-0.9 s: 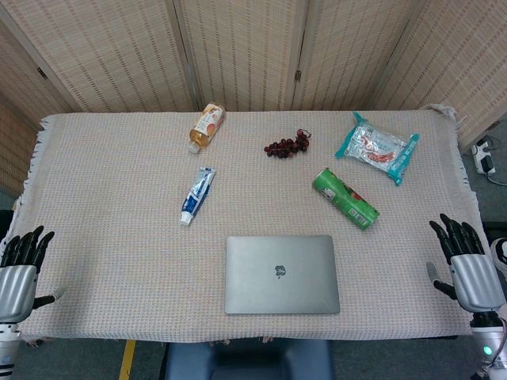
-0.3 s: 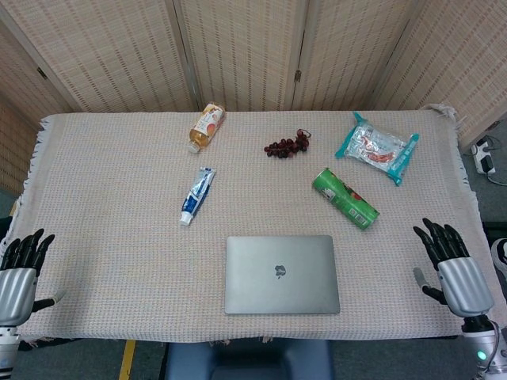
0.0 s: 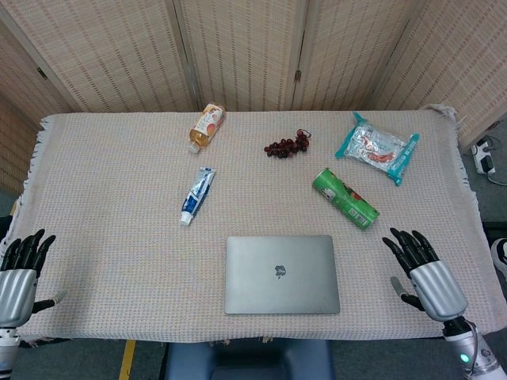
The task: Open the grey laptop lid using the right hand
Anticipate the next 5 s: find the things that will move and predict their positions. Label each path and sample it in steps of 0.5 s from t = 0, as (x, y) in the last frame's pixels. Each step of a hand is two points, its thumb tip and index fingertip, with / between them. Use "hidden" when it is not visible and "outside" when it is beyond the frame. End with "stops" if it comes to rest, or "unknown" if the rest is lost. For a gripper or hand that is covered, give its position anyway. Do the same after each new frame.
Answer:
grey laptop: (281, 275) (281, 275) (281, 275) (281, 275) (281, 272) (280, 265) (278, 254) (276, 246) (275, 242) stops
left robot hand: (67, 291)/(55, 236) (67, 291)/(57, 235) (70, 291)/(60, 236) (71, 292)/(61, 238) (69, 294)/(60, 238) (71, 294)/(63, 238) (95, 297)/(92, 244) (136, 297)/(147, 257) (178, 294)/(203, 266) (210, 291)/(237, 268) (221, 287)/(247, 265)
right robot hand: (392, 277)/(383, 238) (337, 300)/(313, 261) (297, 316)/(267, 285) (283, 317)/(251, 289) (281, 313)/(248, 285) (279, 307)/(247, 281) (276, 294)/(245, 271) (272, 280)/(242, 257) (268, 271)/(240, 247) (267, 269)/(238, 244) (266, 267)/(238, 243)

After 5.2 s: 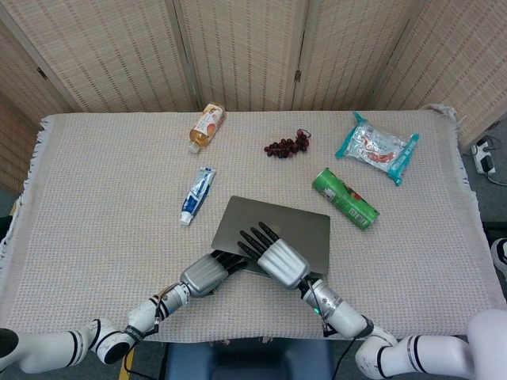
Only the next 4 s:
grey laptop: (273, 237) (274, 237) (276, 236) (280, 232) (284, 222) (286, 214) stops
left robot hand: (223, 285)/(248, 264) (224, 286)/(249, 264) (225, 287)/(250, 265) (225, 287)/(250, 266) (226, 288)/(250, 267) (227, 289)/(251, 267) (223, 285)/(247, 261) (192, 263)/(214, 236) (154, 240)/(173, 212)
right robot hand: (265, 267)/(238, 242) (268, 262)/(243, 237) (277, 243)/(254, 216) (292, 211)/(273, 180) (307, 181)/(295, 149) (314, 164)/(302, 131) (320, 158)/(309, 124) (339, 179)/(325, 141) (371, 208)/(354, 165)

